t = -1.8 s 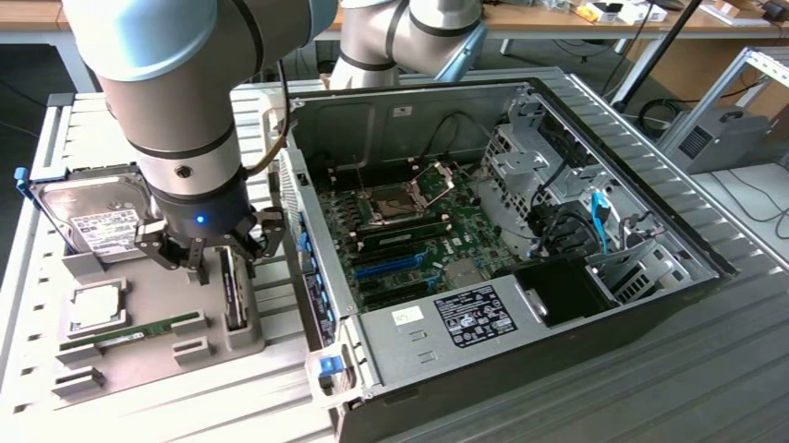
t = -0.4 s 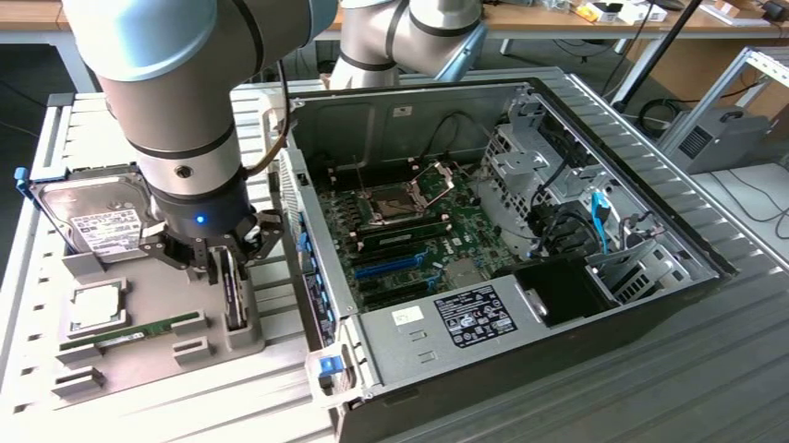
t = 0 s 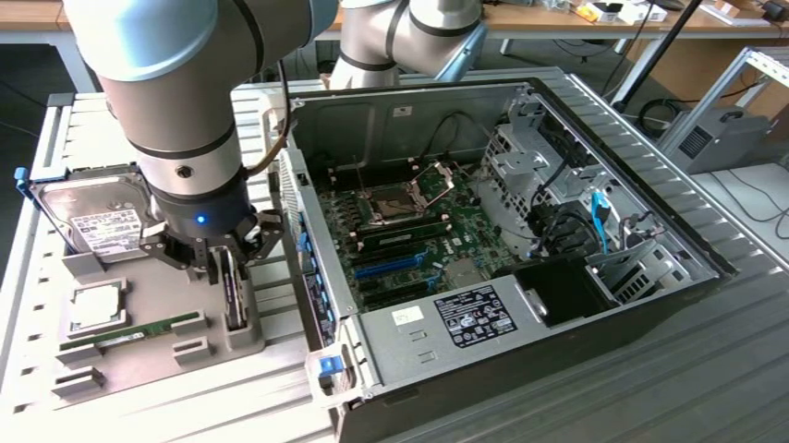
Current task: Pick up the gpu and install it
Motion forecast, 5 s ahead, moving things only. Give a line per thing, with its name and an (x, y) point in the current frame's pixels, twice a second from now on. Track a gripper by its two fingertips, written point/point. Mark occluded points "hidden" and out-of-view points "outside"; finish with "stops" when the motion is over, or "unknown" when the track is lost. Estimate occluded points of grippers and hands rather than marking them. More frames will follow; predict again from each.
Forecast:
graphics card: (231, 276) (231, 276) (230, 275) (229, 274) (229, 274) (229, 273) (228, 268) (226, 260) (224, 250) (219, 236) (216, 223)
gripper: (242, 272)/(216, 276) (242, 274)/(216, 277) (243, 272)/(217, 276) (238, 272)/(222, 275) (238, 272)/(221, 275) (237, 271)/(221, 274) (236, 265)/(219, 268) (234, 256)/(217, 259) (232, 247)/(214, 250) (229, 235)/(210, 238) (225, 220)/(206, 222)

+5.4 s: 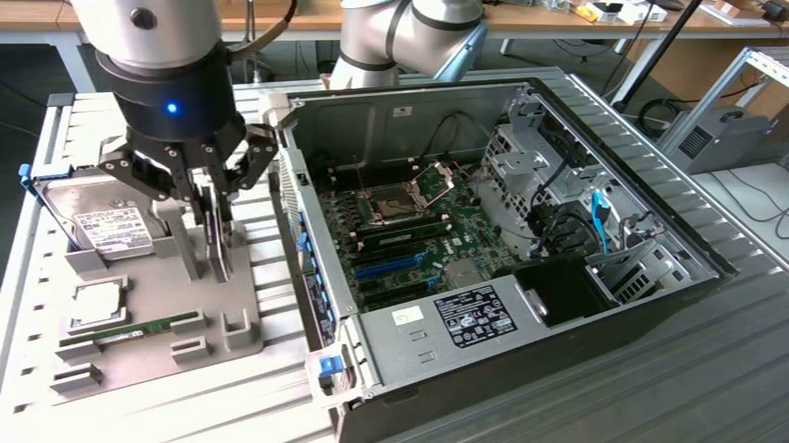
graphics card: (213, 212) (210, 199) (207, 186) (204, 173) (200, 159) (199, 153) (200, 151) (202, 151) (218, 148) (239, 146) (263, 144)
gripper: (222, 210)/(203, 213) (218, 190)/(196, 192) (214, 175)/(192, 177) (211, 163)/(188, 165) (208, 151)/(184, 154) (207, 145)/(182, 147) (206, 145)/(182, 147) (211, 144)/(187, 146) (229, 142)/(206, 144) (250, 140)/(228, 142) (271, 137)/(249, 139)

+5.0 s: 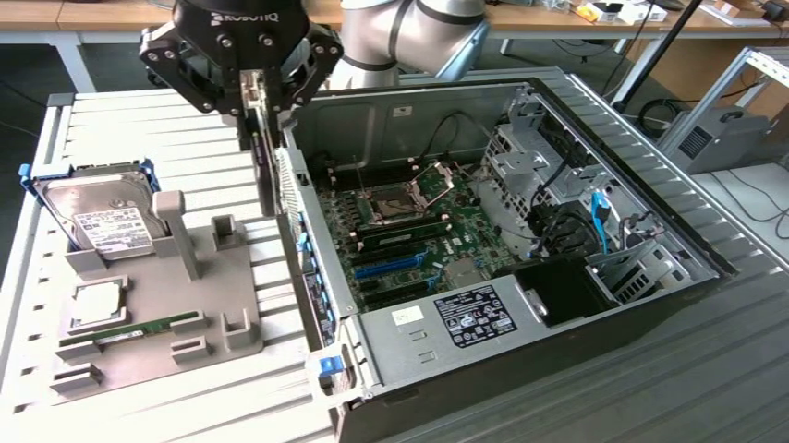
graphics card: (263, 144) (286, 142) (310, 140) (334, 138) (358, 136) (382, 132) (410, 128) (436, 124) (461, 120) (481, 117) (506, 113)
gripper: (271, 137)/(249, 139) (294, 135)/(273, 137) (312, 132)/(292, 135) (336, 130)/(316, 132) (363, 127)/(344, 129) (387, 124)/(369, 126) (418, 121)/(400, 122) (447, 118)/(431, 119) (473, 115)/(457, 116) (497, 112)/(481, 114) (522, 110)/(507, 111)

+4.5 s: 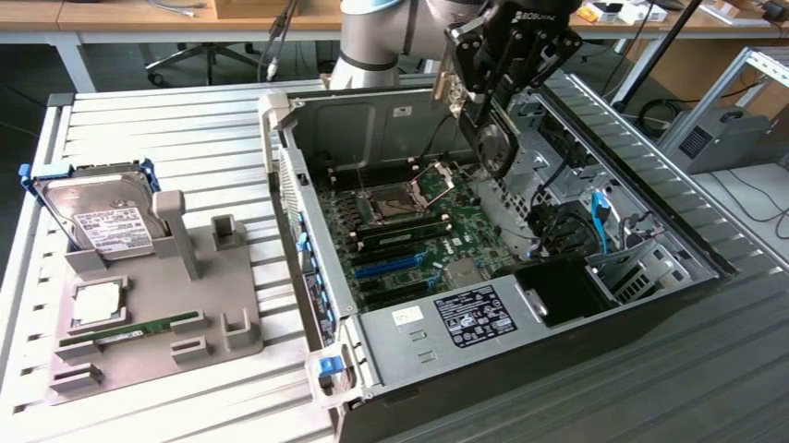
graphics card: (481, 117) (506, 113) (521, 111) stops
gripper: (497, 112)/(481, 114) (522, 110)/(507, 111) (540, 108)/(526, 109) (544, 107)/(530, 109) stops

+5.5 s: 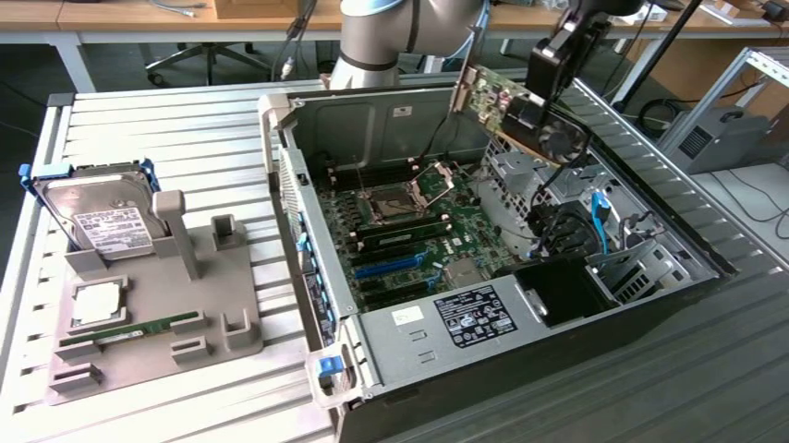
gripper: (541, 109)/(534, 115) (541, 110)/(535, 117) (541, 110)/(537, 118) (541, 111)/(539, 119) (542, 111)/(540, 120) (542, 112)/(543, 121) (542, 112)/(546, 122) stops

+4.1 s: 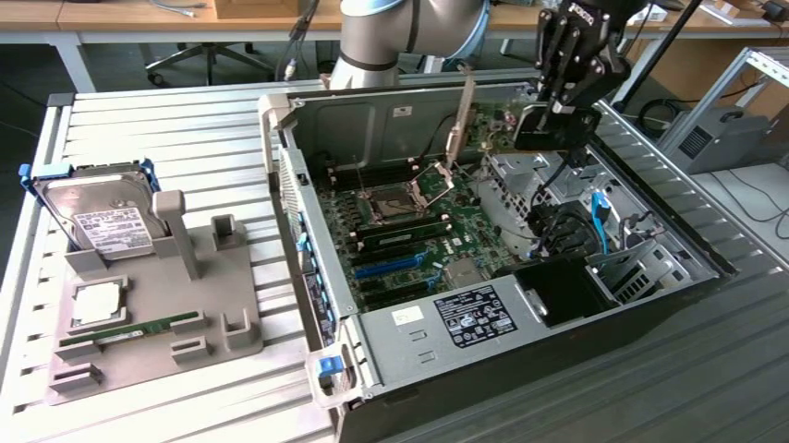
graphics card: (526, 127) (525, 127) (524, 128) (523, 129) (522, 129) (518, 127) (515, 126) (515, 127) (514, 127) (506, 128) (494, 130)
gripper: (543, 113)/(549, 122) (543, 113)/(552, 122) (543, 113)/(552, 123) (542, 113)/(551, 123) (537, 113)/(546, 123) (532, 110)/(540, 120) (531, 111)/(539, 121) (531, 111)/(539, 122) (531, 112)/(539, 122) (521, 113)/(529, 123) (508, 114)/(517, 125)

